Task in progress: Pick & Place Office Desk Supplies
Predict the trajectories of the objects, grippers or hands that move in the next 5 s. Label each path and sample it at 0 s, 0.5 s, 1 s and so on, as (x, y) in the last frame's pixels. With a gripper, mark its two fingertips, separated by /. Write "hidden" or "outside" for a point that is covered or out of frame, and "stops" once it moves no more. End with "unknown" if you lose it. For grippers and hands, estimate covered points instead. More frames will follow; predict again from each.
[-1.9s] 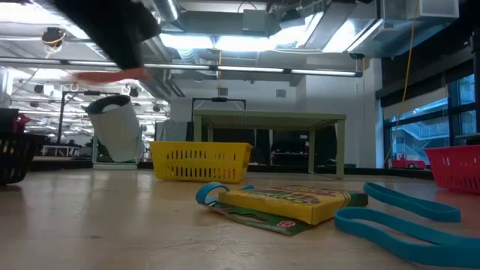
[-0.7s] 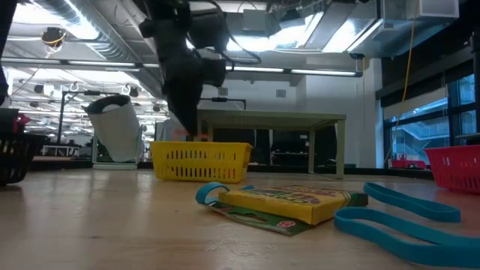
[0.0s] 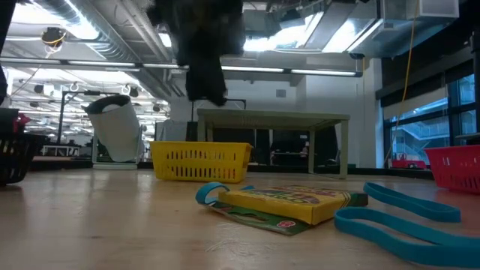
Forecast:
blue rubber band: (223, 195) (223, 195) (223, 195) (222, 195) (219, 194) (212, 193) (213, 153) (210, 120) (199, 131) (204, 140) hidden
left gripper: (191, 100)/(221, 105) (217, 122)/(230, 122) (222, 164)/(248, 166) (226, 190)/(254, 188) (238, 193)/(250, 192) (230, 192)/(238, 189) (228, 136)/(235, 133) (219, 99)/(224, 96) (202, 114)/(206, 112) (195, 120)/(205, 120) (183, 95)/(207, 91)

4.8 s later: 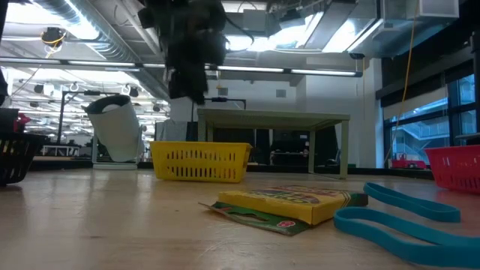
yellow and green crayon box: (286, 207) (286, 207) (286, 207) (286, 207) (286, 207) (286, 207) (286, 207) (286, 207) (273, 203) (251, 196) (239, 191)
blue rubber band: (412, 202) (412, 202) (412, 202) (412, 202) (412, 202) (412, 202) (412, 202) (412, 202) (408, 204) (403, 205) (400, 206)
left gripper: (174, 98)/(202, 104) (196, 91)/(215, 72) (177, 114)/(195, 88) (171, 164)/(195, 136) (192, 187)/(217, 158) (153, 213)/(178, 192) (170, 209)/(191, 192) (221, 177)/(236, 159) (225, 170)/(239, 152) (203, 181)/(219, 165) (191, 187)/(206, 173)
right gripper: outside (325, 47)/(330, 48) (329, 81)/(335, 82) (337, 120)/(344, 121) (338, 152)/(346, 154) (316, 159)/(325, 160) (312, 161)/(320, 162) (319, 169)/(328, 170) (306, 176)/(316, 177) (281, 181)/(289, 182) (265, 183)/(273, 185)

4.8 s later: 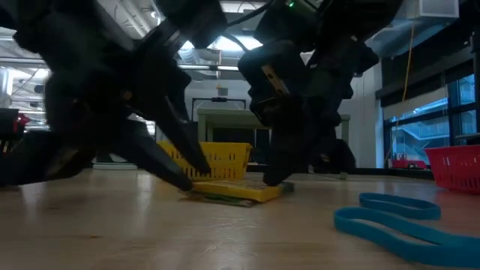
yellow and green crayon box: (239, 192) (239, 190) (240, 189) (250, 189) (250, 189) (250, 189) (254, 189) (253, 187) (250, 184) (247, 175) (247, 142)
left gripper: (190, 188)/(208, 173) (193, 185)/(204, 174) (197, 182)/(201, 175) (201, 174)/(208, 168) (191, 184)/(209, 170) (184, 190)/(212, 171) (193, 192)/(221, 170) (201, 188)/(225, 170) (207, 184)/(227, 170) (211, 172)/(227, 162) (205, 131)/(222, 122)
right gripper: (266, 184)/(274, 185) (264, 183)/(271, 185) (261, 181)/(269, 184) (257, 176)/(266, 178) (254, 174)/(262, 176) (253, 173)/(261, 175) (286, 170)/(293, 171) (282, 170)/(289, 172) (266, 171)/(274, 173) (257, 167)/(264, 169) (268, 140)/(276, 142)

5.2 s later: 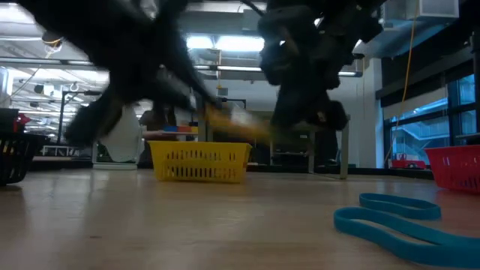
yellow and green crayon box: (247, 129) (108, 75) (24, 42) hidden hidden hidden hidden hidden hidden hidden hidden
right gripper: (273, 129)/(281, 130) (291, 117)/(297, 119) (304, 109)/(310, 111) (309, 106)/(315, 109) (316, 103)/(323, 106) (323, 101)/(329, 103) (349, 115)/(357, 117) (376, 129)/(385, 130) (403, 143)/(413, 144) (394, 170)/(404, 170) (385, 196)/(395, 196)

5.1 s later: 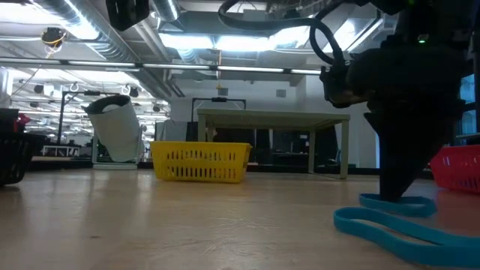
blue rubber band: (397, 205) hidden hidden hidden hidden hidden hidden (234, 60) (213, 115) hidden hidden
left gripper: outside outside outside outside outside outside outside (228, 63)/(233, 60) (214, 116)/(219, 114) (223, 117)/(228, 109) (247, 81)/(253, 66)
right gripper: (383, 201)/(394, 202) outside outside outside outside outside outside (275, 16)/(282, 3) (318, 11)/(324, 2) outside outside

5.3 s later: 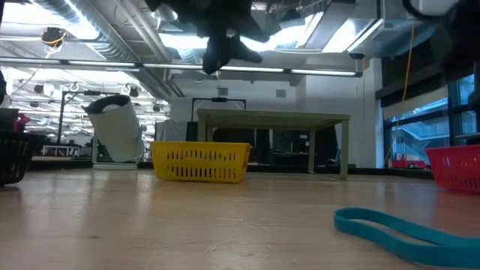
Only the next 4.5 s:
orange rubber band: hidden hidden hidden hidden (469, 155) (388, 111) (325, 65) (312, 39) (301, 10) (288, 4)
red plastic basket: (461, 170) (461, 168) (461, 167) (463, 164) (468, 167) stops
left gripper: (261, 60)/(268, 40) (264, 56)/(272, 35) (267, 51)/(277, 30) (268, 49)/(279, 29) (267, 44)/(276, 21) (272, 27)/(276, 7) (280, 18)/(280, 0) (288, 19)/(285, 0) (297, 16)/(291, 0) (278, 13)/(279, 0)
right gripper: outside outside outside outside outside (326, 64)/(333, 66) (314, 50)/(320, 52) (293, 27)/(299, 29) (276, 5)/(282, 7) outside

